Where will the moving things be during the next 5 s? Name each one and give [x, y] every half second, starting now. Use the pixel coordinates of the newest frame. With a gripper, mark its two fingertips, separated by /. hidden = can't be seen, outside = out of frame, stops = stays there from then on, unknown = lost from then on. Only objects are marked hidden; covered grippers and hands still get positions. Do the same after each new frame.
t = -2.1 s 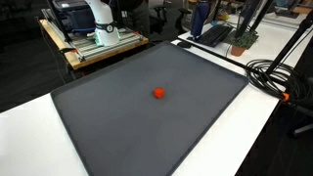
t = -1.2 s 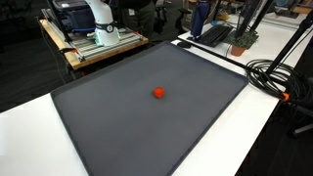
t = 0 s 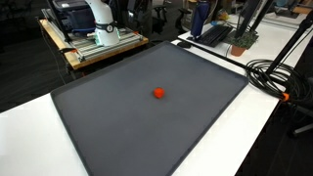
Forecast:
gripper: [131, 22]/[139, 21] [138, 33]/[138, 33] [150, 46]/[142, 46] [156, 51]/[145, 51] [158, 51]/[146, 51] [171, 59]/[155, 57] [167, 74]/[150, 69] [167, 77]/[150, 71] [162, 86]/[146, 80] [167, 87]/[150, 81] [170, 87]/[153, 83]

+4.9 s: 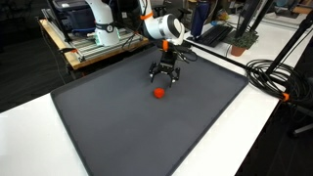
gripper: [170, 87]/[153, 83] [171, 88]/[154, 84] [168, 92]/[151, 87] [168, 94]/[151, 89] [170, 93]/[152, 89] [170, 92]/[152, 87] [170, 94]/[152, 89] [170, 94]/[153, 89] [168, 96]/[151, 90] [168, 96]/[152, 91] [166, 98]/[155, 95]

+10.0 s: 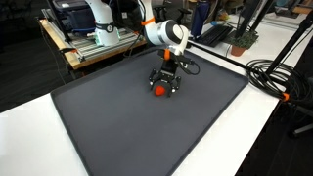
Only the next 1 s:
gripper: [169, 97]/[152, 91] [172, 92]/[154, 87] [177, 65]/[159, 62]

